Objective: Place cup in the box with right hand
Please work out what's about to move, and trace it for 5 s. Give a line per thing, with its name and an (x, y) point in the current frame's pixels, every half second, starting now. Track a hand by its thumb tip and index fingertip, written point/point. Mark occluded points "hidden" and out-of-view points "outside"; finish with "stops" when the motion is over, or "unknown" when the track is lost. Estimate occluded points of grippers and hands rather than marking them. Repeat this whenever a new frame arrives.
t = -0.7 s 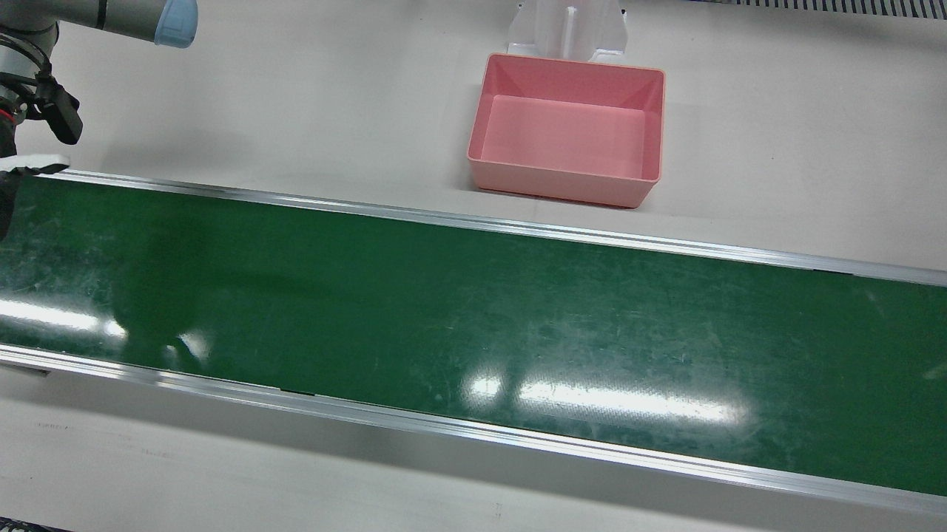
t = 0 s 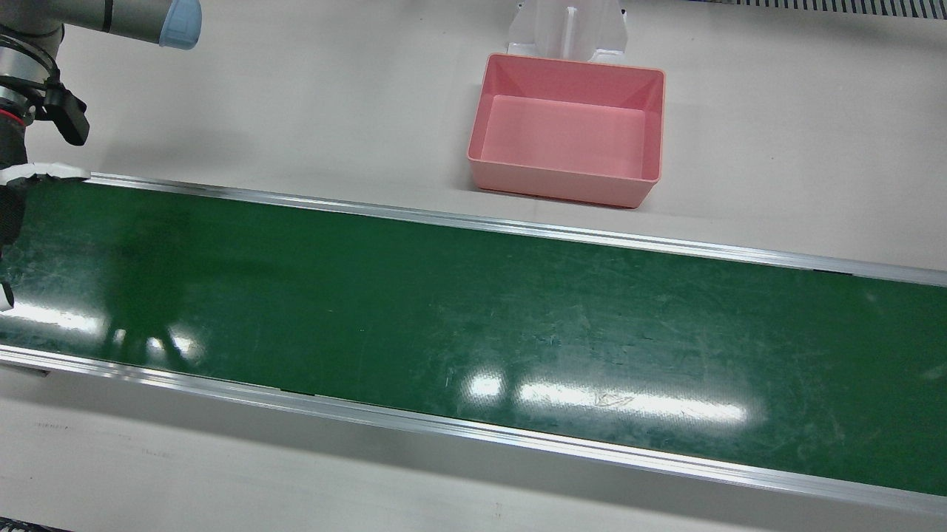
light blue plastic cup: hidden hidden hidden (878, 352) (773, 337) (669, 322) (564, 307) (461, 294) (366, 281) (275, 270) (189, 258)
five-fingered robot hand: (87, 174)/(10, 307) (97, 177)/(23, 311) (107, 180)/(37, 314) (116, 183)/(49, 316) (122, 187)/(59, 316) (127, 191)/(69, 316) (136, 195)/(82, 316) (151, 200)/(100, 315) (167, 196)/(121, 314) (184, 189)/(143, 312) (194, 194)/(157, 312)

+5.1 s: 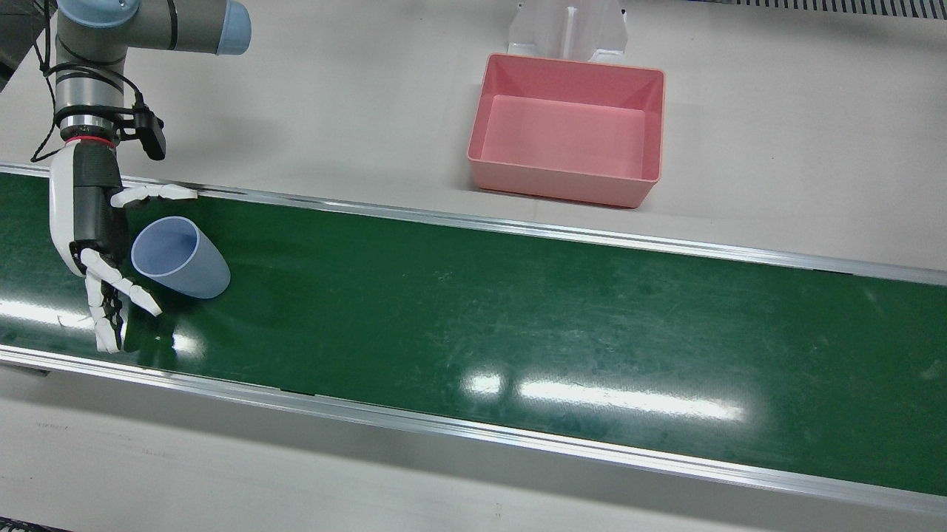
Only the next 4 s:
light blue plastic cup: (179, 257) (147, 226) (137, 190) (292, 120) (447, 50) (529, 36) (547, 72) (566, 107) (576, 126)
five-fingered robot hand: (195, 195)/(158, 312) (184, 191)/(158, 279) (191, 180)/(176, 240) (345, 112)/(338, 160) (499, 44)/(500, 80) (524, 34)/(535, 64) (436, 77)/(459, 104) (347, 119)/(382, 144) (300, 142)/(342, 166)

